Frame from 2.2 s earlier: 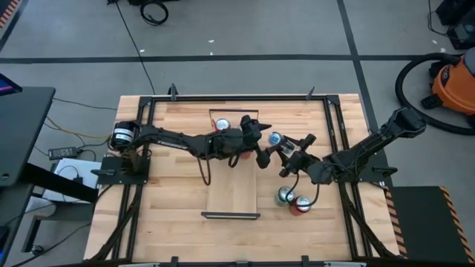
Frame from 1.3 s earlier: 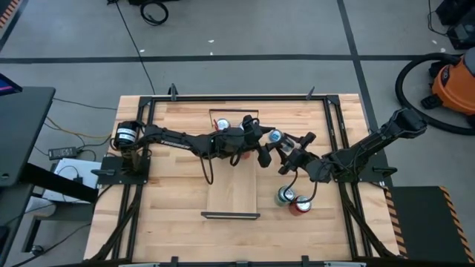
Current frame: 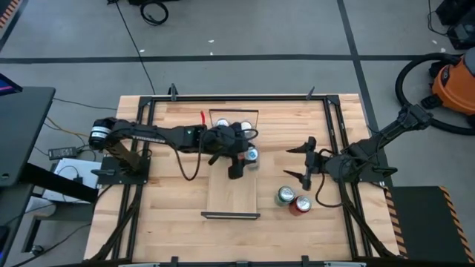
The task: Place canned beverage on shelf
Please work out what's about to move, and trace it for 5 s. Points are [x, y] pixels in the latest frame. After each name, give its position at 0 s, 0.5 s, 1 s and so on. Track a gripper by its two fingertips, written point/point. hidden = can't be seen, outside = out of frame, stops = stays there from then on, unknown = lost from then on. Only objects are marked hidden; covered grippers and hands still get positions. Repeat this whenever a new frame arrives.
silver can with bluish top: [252, 158] [237, 165] [229, 166] [220, 163] [217, 162] [217, 162] [219, 160] stops
robot's left gripper: [255, 146]/[256, 160] [241, 160]/[238, 173] [235, 159]/[232, 172] [223, 153]/[221, 167] [222, 154]/[219, 167] [223, 154]/[218, 167] [225, 152]/[220, 166] [227, 148]/[222, 163] [229, 148]/[225, 164] [232, 151]/[228, 168] [233, 151]/[232, 169]
robot's right gripper: [284, 170]/[287, 151] [282, 170]/[285, 151] [281, 170]/[285, 152] [279, 170]/[283, 152] [277, 163]/[282, 146] [276, 162]/[281, 146] [273, 165]/[279, 148] [273, 165]/[279, 148] [273, 164]/[279, 148] [273, 172]/[276, 154] [278, 194]/[277, 175]

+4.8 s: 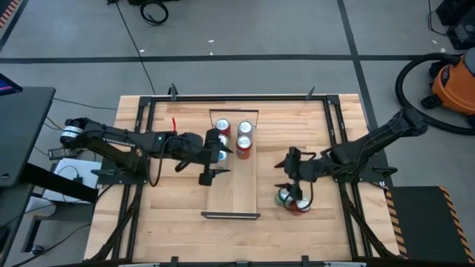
green can: [284, 196] [284, 196] [284, 196] [284, 196] [281, 192] [270, 181] [258, 172] [246, 167] stops
robot's right gripper: [275, 185]/[275, 168] [282, 199]/[282, 180] [284, 199]/[284, 179] [284, 203]/[284, 184] [281, 197]/[282, 181] [275, 189]/[275, 173] [259, 178]/[257, 161] [246, 174]/[244, 158] [245, 173]/[242, 156] [251, 177]/[248, 158] [281, 204]/[279, 184]

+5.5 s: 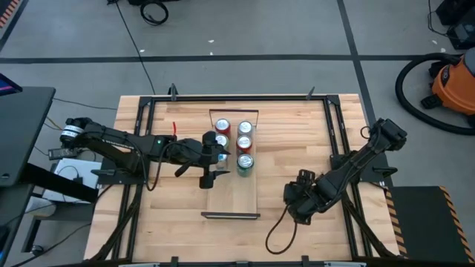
red can: hidden hidden hidden [290, 184] [280, 185] [258, 188] [248, 188] stops
robot's left gripper: [231, 154]/[230, 172] [230, 155]/[229, 172] [232, 154]/[231, 172] [240, 148]/[241, 166] [244, 159]/[245, 177] [236, 172]/[235, 190] [225, 175]/[224, 193] [225, 175]/[225, 193] [226, 175]/[225, 193] [227, 175]/[225, 192] [221, 172]/[220, 191]
robot's right gripper: [294, 208]/[297, 189] [304, 211]/[306, 193] [299, 210]/[299, 193] [295, 192]/[294, 176] [285, 194]/[282, 177] [265, 197]/[262, 179] [254, 198]/[251, 181] [252, 200]/[250, 182] [250, 198]/[250, 179] [249, 198]/[252, 180] [253, 187]/[256, 168]

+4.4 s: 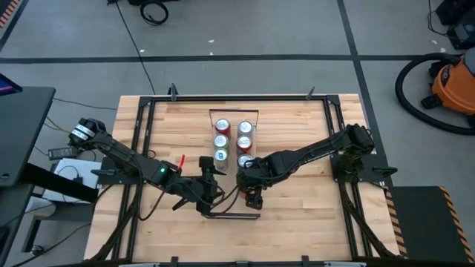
robot's left gripper: [227, 175]/[225, 192] [223, 173]/[221, 192] [218, 169]/[216, 188] [213, 164]/[213, 183] [199, 146]/[202, 165] [193, 139]/[196, 156] [185, 138]/[188, 153] [182, 137]/[184, 153] [183, 142]/[184, 155] [185, 147]/[185, 160] [185, 147]/[185, 160]
robot's right gripper: [248, 198]/[252, 180] [252, 189]/[255, 170] [256, 178]/[259, 159] [266, 166]/[270, 147] [279, 151]/[283, 134] [292, 143]/[295, 128] [302, 136]/[305, 122] [302, 135]/[306, 121] [299, 136]/[304, 124] stops

